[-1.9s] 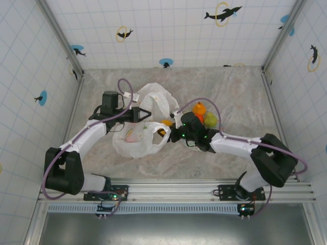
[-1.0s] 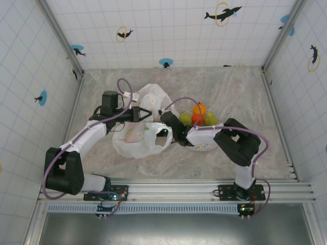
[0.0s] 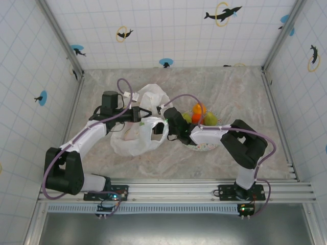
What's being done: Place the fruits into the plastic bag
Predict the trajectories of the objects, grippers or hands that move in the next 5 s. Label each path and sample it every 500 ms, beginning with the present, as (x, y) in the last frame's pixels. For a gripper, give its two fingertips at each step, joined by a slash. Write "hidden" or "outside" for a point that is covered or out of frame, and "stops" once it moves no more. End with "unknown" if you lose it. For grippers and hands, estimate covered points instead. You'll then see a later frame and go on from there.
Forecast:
robot's right gripper: (141, 124)/(153, 124) (153, 124)/(167, 122) (164, 124)/(179, 119) (174, 127)/(190, 122) (195, 111)/(212, 109) (207, 109)/(224, 109) (204, 113)/(220, 112) (205, 117)/(219, 116) (206, 122)/(219, 121) (207, 122)/(218, 121) (200, 118)/(212, 116)

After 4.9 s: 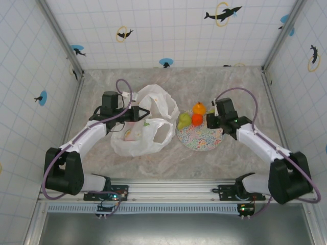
green pear: (213, 116) (180, 125) (168, 128) hidden hidden hidden hidden hidden hidden hidden (151, 133)
robot's right gripper: (207, 119)/(219, 118) (175, 131)/(183, 125) (159, 129)/(167, 124) (147, 131)/(155, 127) (137, 132)/(145, 130) (134, 132)/(145, 131) (139, 133)/(152, 131) (143, 130)/(157, 126) (158, 133)/(171, 128) (179, 120)/(192, 117) (179, 117)/(194, 115)

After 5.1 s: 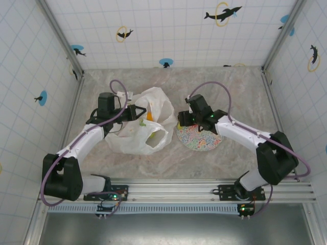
green pear: (184, 120) (184, 121) (183, 122) (183, 123) (183, 123) (183, 127) (175, 131) (160, 132) hidden hidden hidden
robot's right gripper: (179, 117)/(194, 115) (177, 117)/(190, 113) (177, 122)/(189, 117) (177, 122)/(188, 118) (178, 123)/(188, 119) (182, 123)/(192, 120) (168, 134)/(176, 129) (154, 130)/(161, 126) (140, 126)/(148, 124) (136, 121)/(146, 122) (134, 123)/(146, 124)

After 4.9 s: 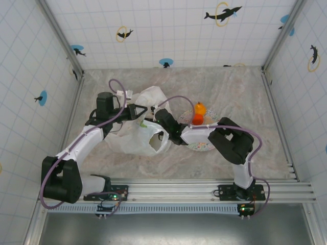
white plastic bag: (141, 124) (141, 124) (141, 124) (144, 125) (148, 125) (150, 125) (152, 125) (152, 125) (153, 125) stops
yellow-orange round fruit: hidden hidden (148, 117) (150, 119) (152, 120) (155, 120) stops
green pear: hidden hidden hidden (152, 137) (153, 135) (156, 133) (159, 131) (157, 131) (158, 132) (160, 131) (162, 131)
robot's right gripper: (135, 123)/(146, 124) (137, 122)/(150, 124) (143, 124)/(157, 123) (156, 135)/(168, 132) (159, 142)/(170, 136) (169, 132)/(183, 128) (167, 125)/(179, 122) (161, 130)/(170, 126) (167, 125)/(175, 125) (170, 132)/(178, 134) (178, 138)/(188, 138)

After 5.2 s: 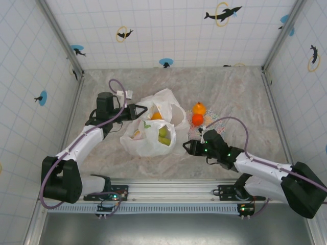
white plastic bag: (155, 126) (155, 126) (149, 120) (152, 124) (154, 126) stops
yellow-orange round fruit: (156, 119) (156, 119) (155, 117) (159, 121) (162, 124) (162, 124) (162, 124) (162, 124) hidden hidden hidden
green pear: (162, 131) (162, 131) (154, 126) hidden hidden hidden hidden hidden hidden hidden (160, 132)
green pear: (163, 140) (163, 140) (155, 131) (159, 134) (163, 136) (163, 136) (163, 136) (163, 136) (163, 136) stops
red-orange tangerine: (197, 119) (197, 119) (197, 119) (197, 119) (197, 119) (197, 119) hidden (200, 121) (195, 125) (187, 131) (178, 137)
robot's left gripper: (147, 109)/(147, 109) (146, 109)/(146, 109) (130, 96)/(130, 96) (132, 101)/(132, 101) (139, 106)/(139, 106) (139, 106)/(139, 106) (139, 106)/(139, 106) (139, 106)/(139, 106) (140, 108)/(140, 108) (143, 110)/(143, 110) (146, 111)/(146, 111)
robot's right gripper: (183, 144)/(192, 145) (180, 140)/(180, 140) (167, 131)/(167, 131) (173, 133)/(176, 133) (192, 121)/(207, 121) (190, 121)/(206, 119) (191, 121)/(203, 119) (194, 120)/(203, 118) (187, 129)/(195, 125) (176, 144)/(182, 139) (171, 140)/(178, 135)

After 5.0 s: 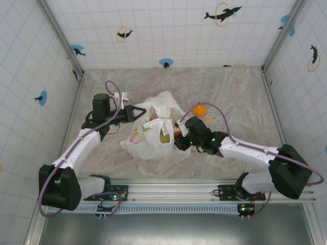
red-orange tangerine: (178, 137) hidden hidden (158, 132) (159, 131) (159, 130) (160, 132) stops
robot's right gripper: (171, 140)/(178, 135) (159, 136)/(167, 132) (151, 135)/(162, 131) (154, 130)/(168, 126) (166, 139)/(178, 133) (179, 134)/(192, 130) (190, 119)/(205, 117) (196, 111)/(214, 110) (191, 110)/(207, 107) (192, 111)/(204, 108) (196, 110)/(207, 108)

